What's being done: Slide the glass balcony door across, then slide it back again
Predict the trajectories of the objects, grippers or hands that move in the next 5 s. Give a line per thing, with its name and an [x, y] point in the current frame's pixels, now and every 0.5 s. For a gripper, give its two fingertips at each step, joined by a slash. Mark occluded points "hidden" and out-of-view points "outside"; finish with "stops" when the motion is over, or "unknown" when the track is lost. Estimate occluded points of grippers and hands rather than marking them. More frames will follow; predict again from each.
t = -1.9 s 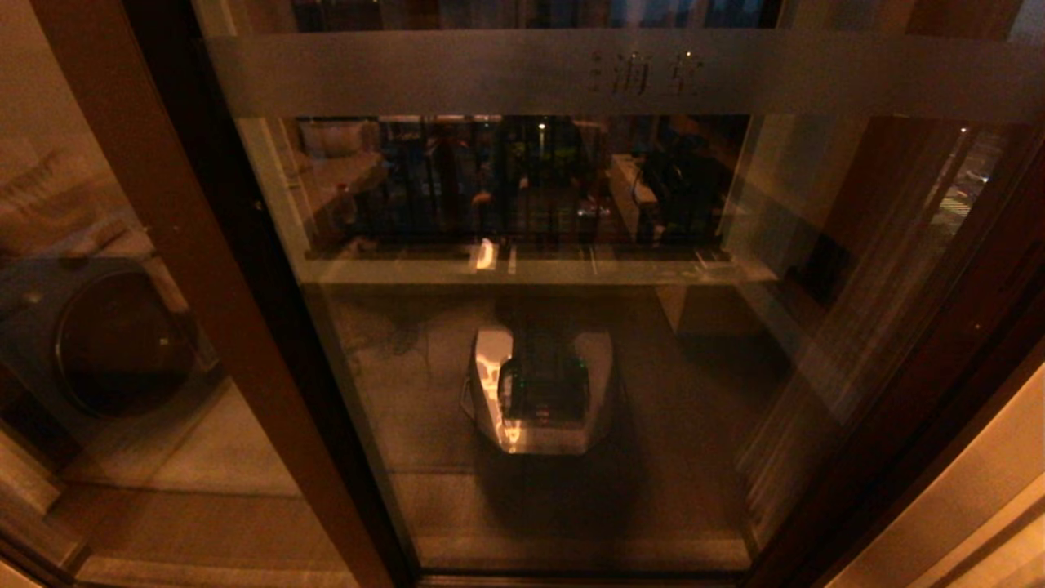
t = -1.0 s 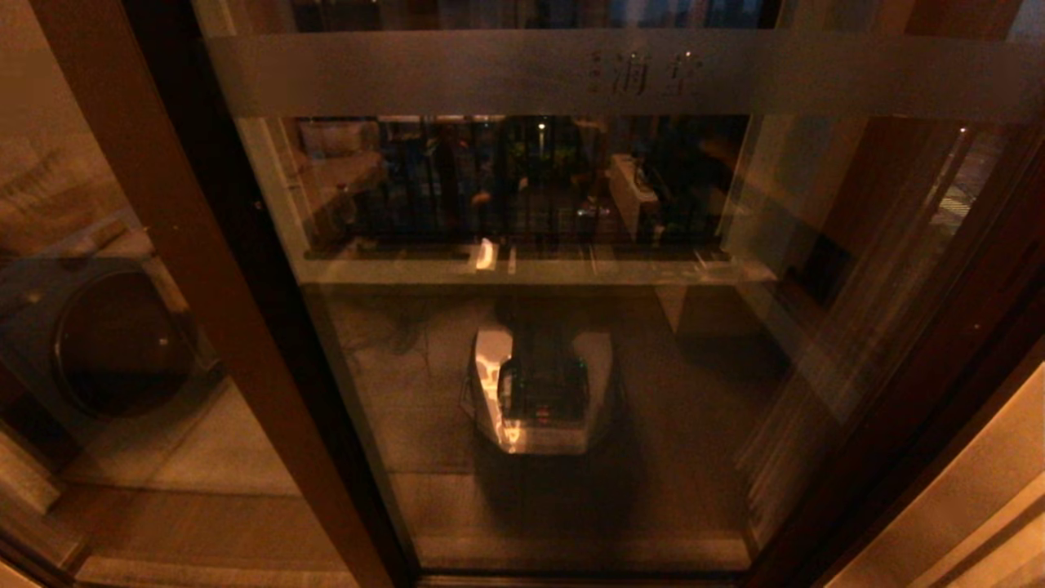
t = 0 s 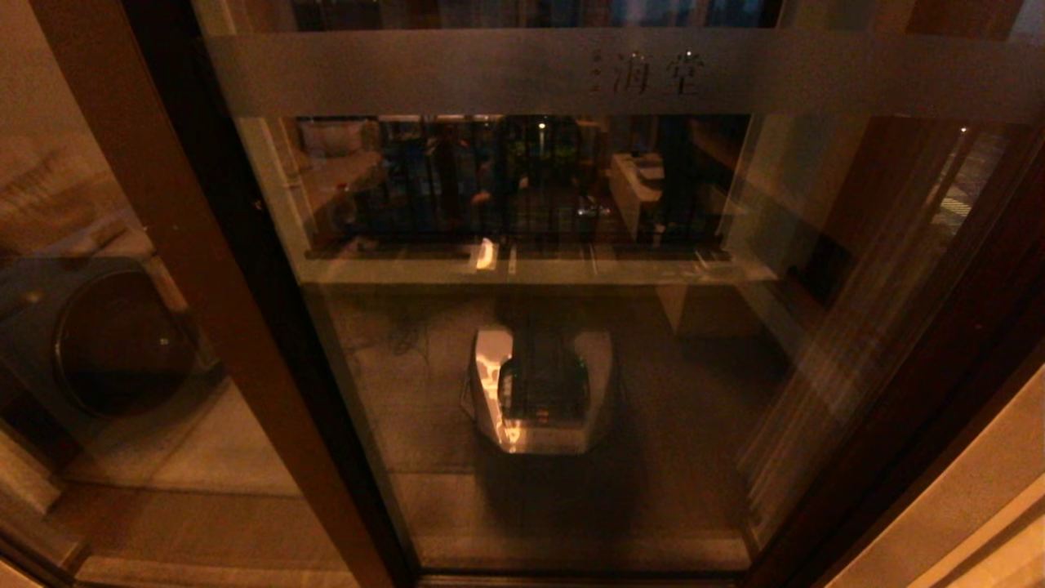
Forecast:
robot's right gripper: outside outside outside outside outside [1037, 267]/[1041, 267] [1021, 264]/[1024, 264] [987, 263]/[990, 263] [970, 259]/[972, 259] [979, 269]/[982, 269] [979, 263]/[982, 263]

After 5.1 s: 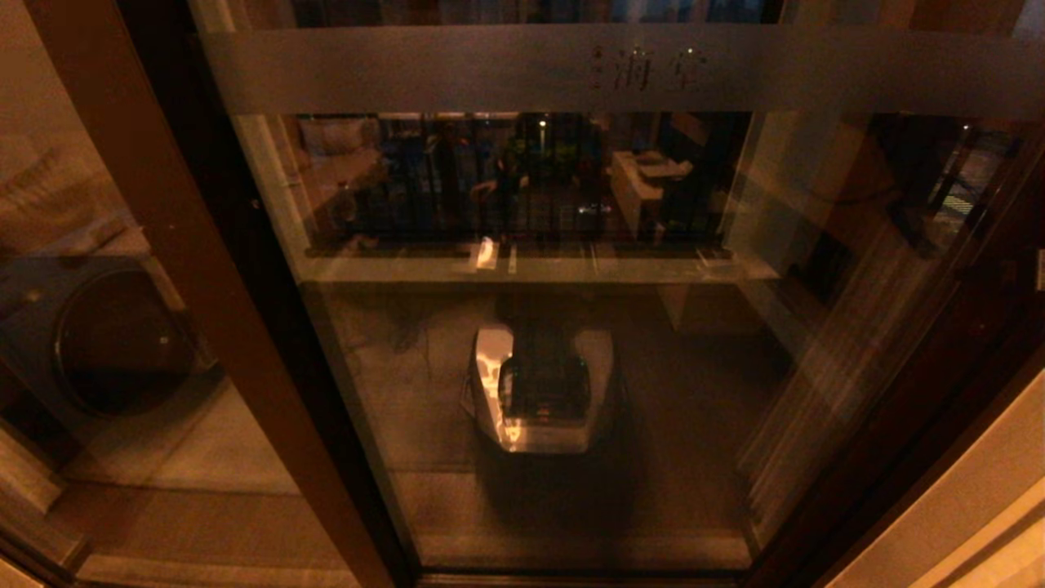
sliding glass door: [607, 266] [607, 266] [607, 266] [607, 266] [607, 266] [605, 266] [598, 266] [589, 266] [580, 266] stops
robot's right gripper: [977, 262]/[979, 262] [953, 265]/[956, 265] [954, 263]/[956, 263] [952, 264]/[955, 264] [937, 264]/[939, 264] [926, 266]/[929, 266] [920, 268]/[922, 268] [907, 272]/[909, 272] [890, 279]/[892, 279] [929, 273]/[932, 273] [960, 256]/[962, 256]

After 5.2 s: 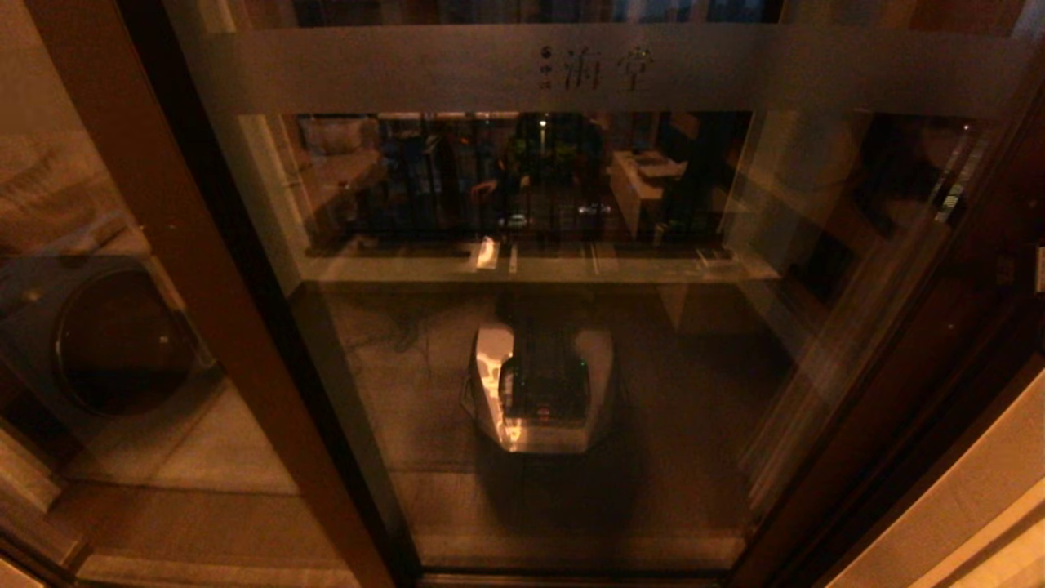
sliding glass door: [576, 266] [576, 266] [576, 266] [576, 266] [575, 266] [574, 266] [566, 266] [549, 266] [528, 266] [509, 266] [492, 266]
robot's right gripper: [964, 255]/[967, 255] [982, 255]/[984, 255] [1010, 250]/[1013, 250] [998, 250]/[1001, 250] [993, 249]/[996, 249] [965, 248]/[968, 248] [935, 261]/[937, 261] [921, 256]/[924, 255] [897, 260]/[900, 260] [884, 254]/[887, 254] [865, 253]/[867, 253]

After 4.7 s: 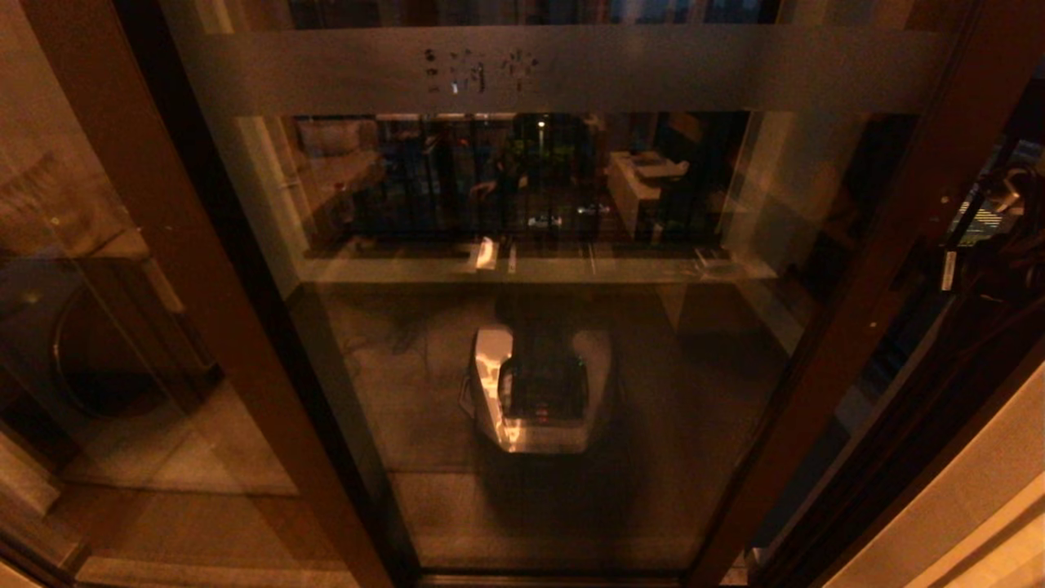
sliding glass door: [501, 266] [484, 266] [470, 266] [456, 266] [444, 266] [437, 266] [432, 266] [417, 266] [400, 266] [393, 266] [387, 266]
robot's right gripper: [873, 252]/[876, 252] [858, 252]/[860, 252] [839, 253]/[841, 253] [826, 255]/[828, 254] [812, 258]/[814, 258] [799, 254]/[801, 254] [787, 256]/[789, 255] [770, 257]/[772, 257] [753, 258]/[755, 258] [735, 259]/[737, 259] [720, 262]/[722, 262]

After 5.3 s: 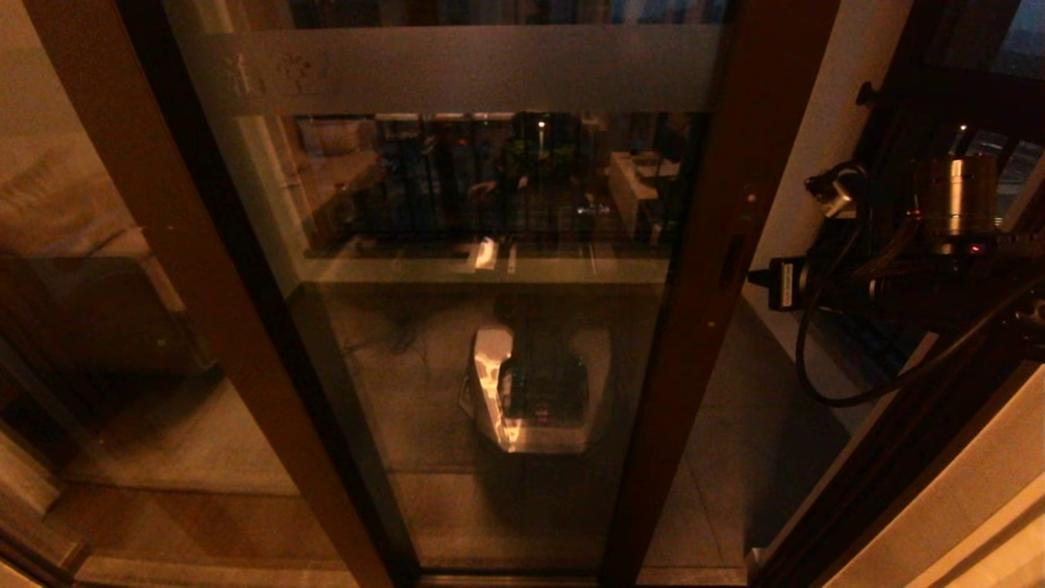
sliding glass door: [382, 266] [378, 266] [377, 266] [376, 266] [373, 266] [366, 267] [357, 267] [349, 268] [340, 268] [332, 268] [326, 268]
robot's right gripper: [718, 262]/[720, 261] [740, 260]/[742, 259] [730, 248]/[732, 248] [708, 251]/[710, 251] [694, 251]/[696, 250] [678, 251]/[681, 251] [667, 250]/[669, 250] [650, 248]/[653, 248] [637, 245]/[639, 245] [621, 247]/[623, 246] [603, 250]/[605, 250]

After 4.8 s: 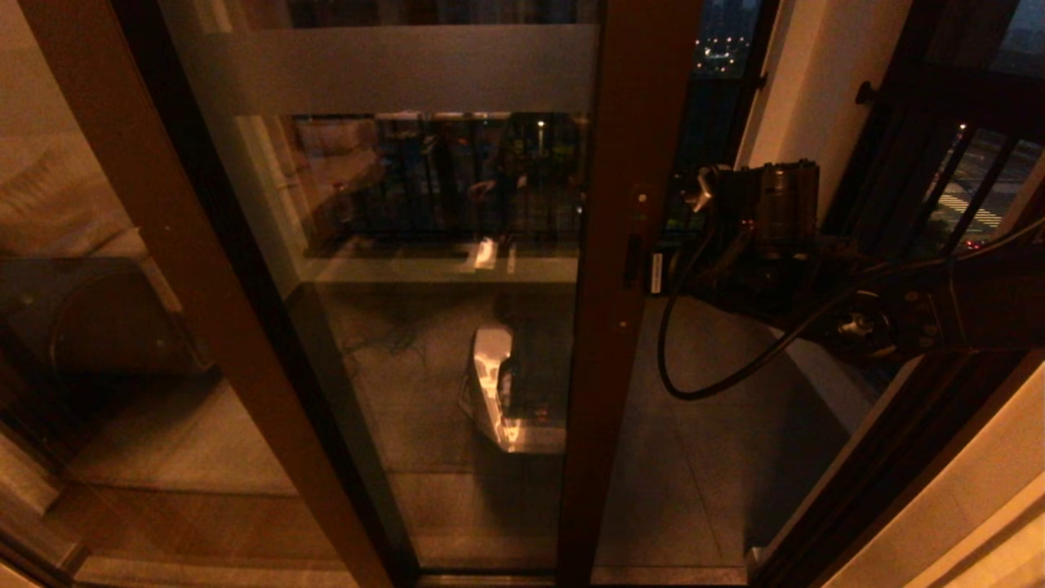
sliding glass door: [328, 268] [319, 269] [306, 269] stops
robot's right gripper: [609, 249]/[611, 249] [595, 251]/[597, 251] [583, 253]/[586, 253] [579, 253]/[581, 253] [617, 257]/[619, 257] [811, 284]/[814, 283] outside outside outside outside outside

